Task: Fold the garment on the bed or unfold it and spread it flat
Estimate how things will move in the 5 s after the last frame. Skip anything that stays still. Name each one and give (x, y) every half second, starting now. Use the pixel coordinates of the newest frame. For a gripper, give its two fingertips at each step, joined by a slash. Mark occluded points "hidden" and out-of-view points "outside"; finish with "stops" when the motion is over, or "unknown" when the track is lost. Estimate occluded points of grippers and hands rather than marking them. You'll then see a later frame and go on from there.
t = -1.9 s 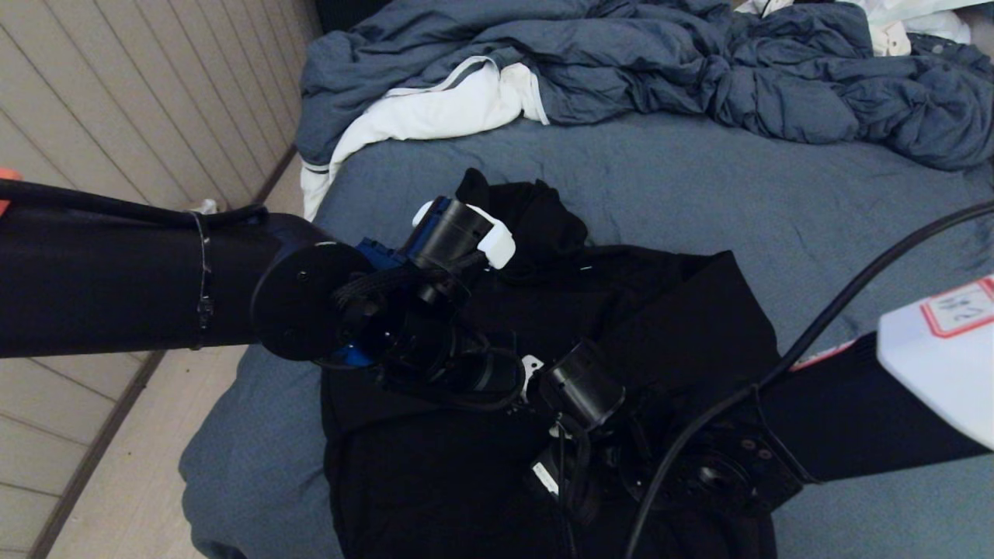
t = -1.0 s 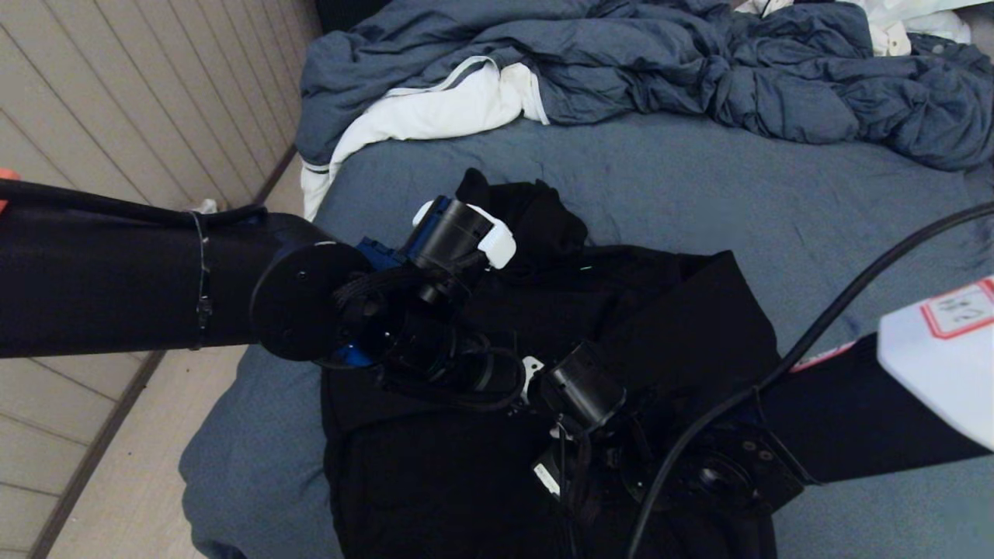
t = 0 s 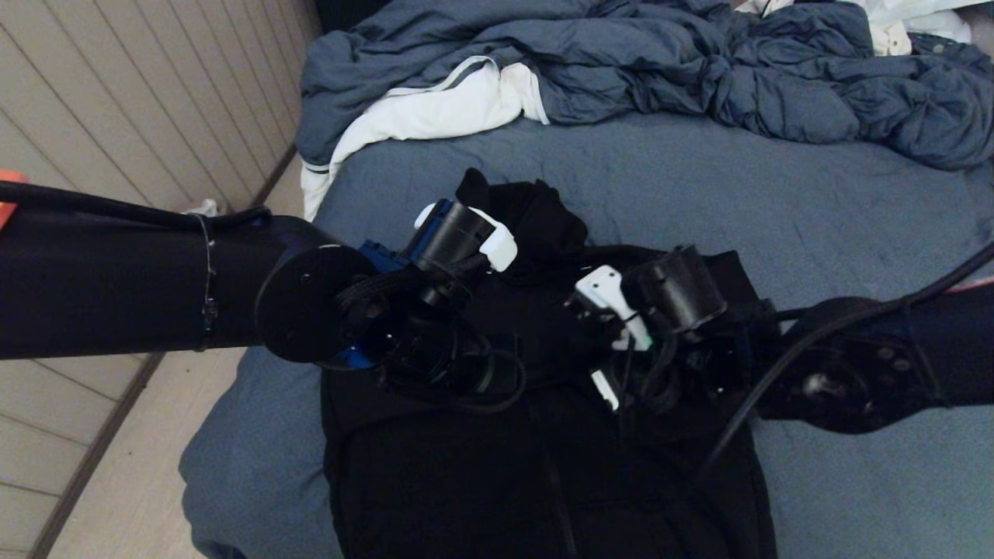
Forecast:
black zip-up hoodie: (545, 401) (552, 395) (565, 392) (572, 391) stops
robot's left gripper: (503, 375)/(505, 375) (504, 380)/(506, 380) (507, 387)/(509, 387) (509, 389)/(511, 389) (510, 394)/(512, 394) (515, 391)/(516, 391) (515, 393)/(517, 393) (516, 390)/(517, 390) (521, 379)/(523, 379) (564, 343)/(565, 343) (602, 340)/(653, 347)
robot's right gripper: (611, 356)/(616, 353) (770, 259)/(776, 257) (917, 246)/(924, 243) outside outside outside outside (925, 250)/(984, 230) (840, 216)/(843, 214) (842, 183)/(845, 182) (837, 190)/(839, 190)

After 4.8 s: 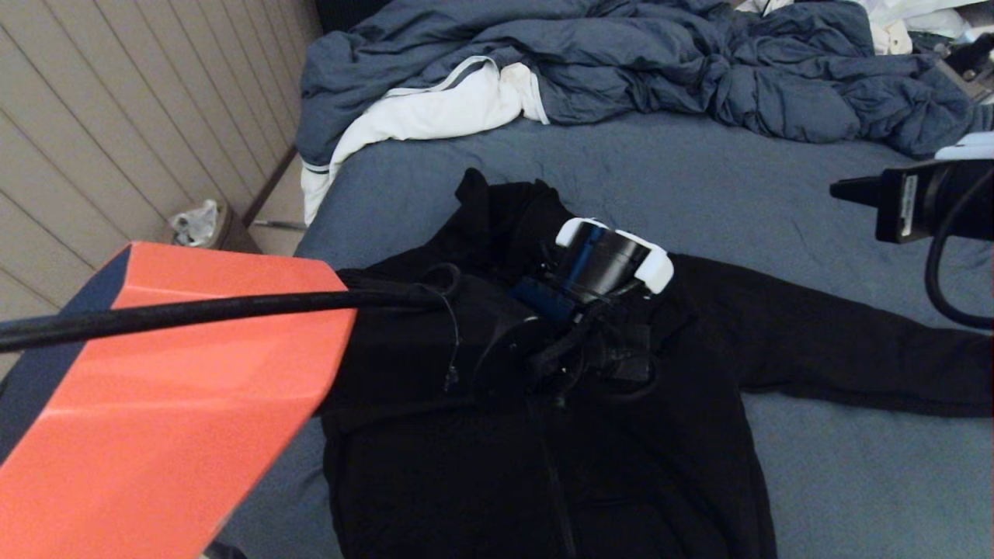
black zip-up hoodie: (578, 394) (578, 394) (578, 394) (578, 394) (577, 393) (574, 391) (561, 386) (548, 383) (541, 386) stops
robot's left gripper: (598, 337)/(630, 340) (588, 330)/(650, 338) (565, 326)/(631, 335) (566, 336)/(610, 342) (575, 328)/(579, 328) (527, 259)/(531, 259) (364, 191)/(368, 190) (160, 202)/(164, 200) (96, 271)/(104, 266) (72, 292)/(118, 263) (74, 260)/(123, 231)
robot's right gripper: (839, 185)/(842, 184) (834, 194)/(837, 193) (826, 200)/(829, 199) (817, 200)/(820, 200) (811, 206)/(813, 206) (806, 212)/(808, 211) (809, 209)/(812, 208) (802, 215)/(805, 214) (797, 221)/(800, 220) stops

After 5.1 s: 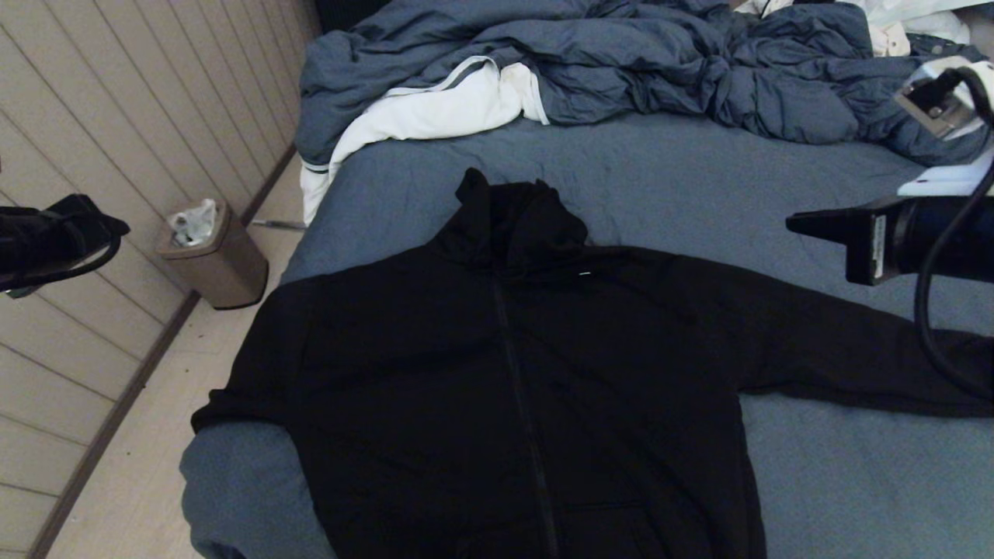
robot's left gripper: (82, 253)/(127, 227) (80, 230)/(82, 229) (35, 381)/(37, 380) (8, 528)/(10, 528) outside outside outside outside outside outside outside
robot's right gripper: (796, 220)/(798, 219) (835, 254)/(837, 253) (926, 417)/(929, 416) outside outside outside outside outside outside outside outside

